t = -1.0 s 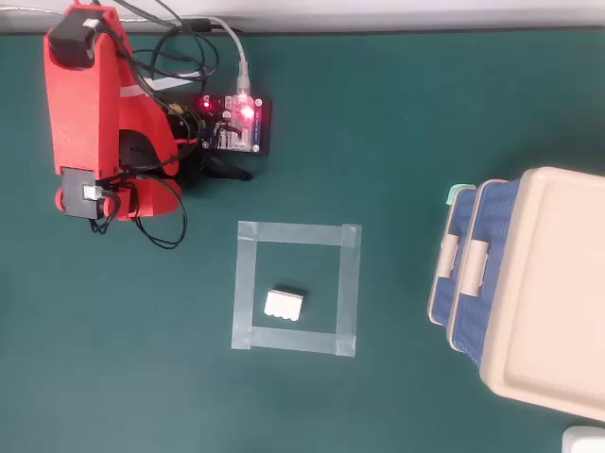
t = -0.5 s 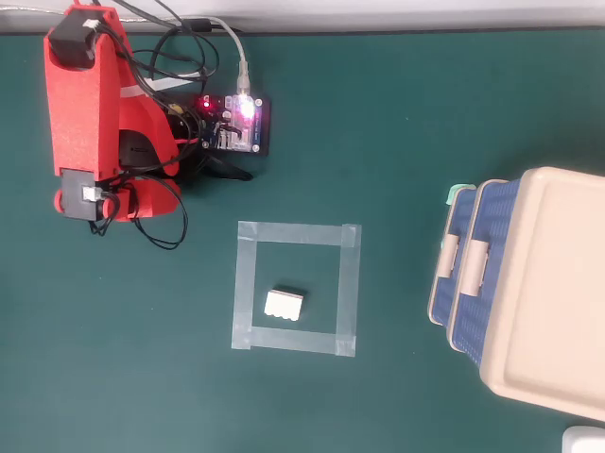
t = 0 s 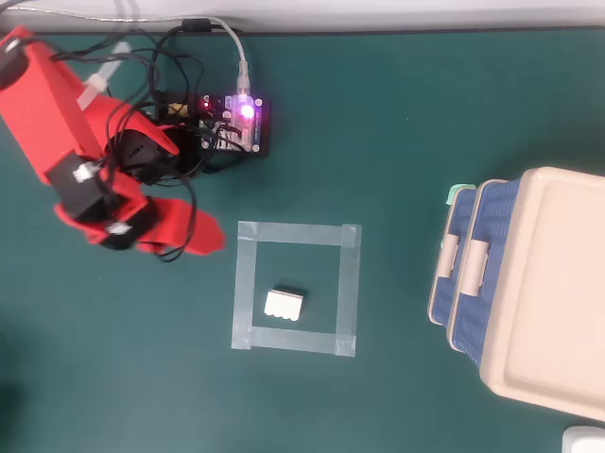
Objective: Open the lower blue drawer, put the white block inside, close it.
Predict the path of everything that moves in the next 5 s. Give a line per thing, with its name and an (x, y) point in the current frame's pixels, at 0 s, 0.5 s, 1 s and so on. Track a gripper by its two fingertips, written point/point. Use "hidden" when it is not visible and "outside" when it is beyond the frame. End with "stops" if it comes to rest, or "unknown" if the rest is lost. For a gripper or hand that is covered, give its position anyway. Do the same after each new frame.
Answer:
blue drawer with beige handle: (493, 267) (493, 267) (493, 267) (493, 267) (474, 265) (433, 255) stops
gripper: (193, 246)/(219, 244) (353, 236)/(371, 234) (454, 238)/(465, 234) (460, 243)/(465, 242) (431, 266)/(434, 266) (363, 258)/(370, 261) (235, 268)/(257, 269) (252, 319)/(269, 294) (299, 326)/(312, 300) (293, 320)/(306, 297) (292, 316)/(302, 302)

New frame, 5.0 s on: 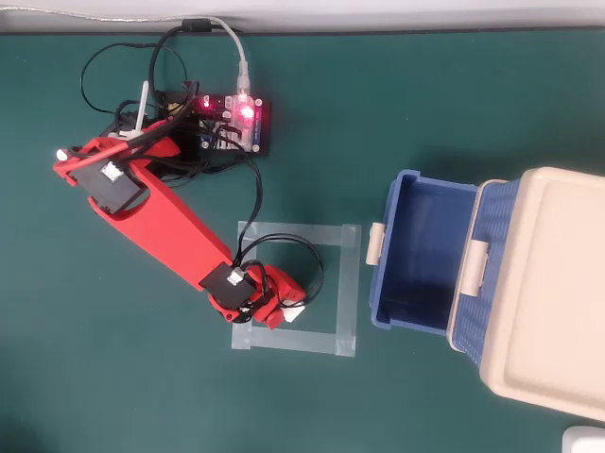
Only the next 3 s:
white block: (286, 305) (286, 322) (407, 281) (442, 253) (458, 247) hidden hidden
blue drawer with beige handle: (433, 255) (433, 255) (433, 255) (433, 255) (451, 258) (482, 265) (493, 267)
gripper: (292, 315)/(302, 302) (277, 318)/(289, 310) (424, 265)/(440, 262) (403, 247)/(433, 238) (327, 237)/(357, 233) (425, 266)/(454, 262) (172, 308)/(203, 312)

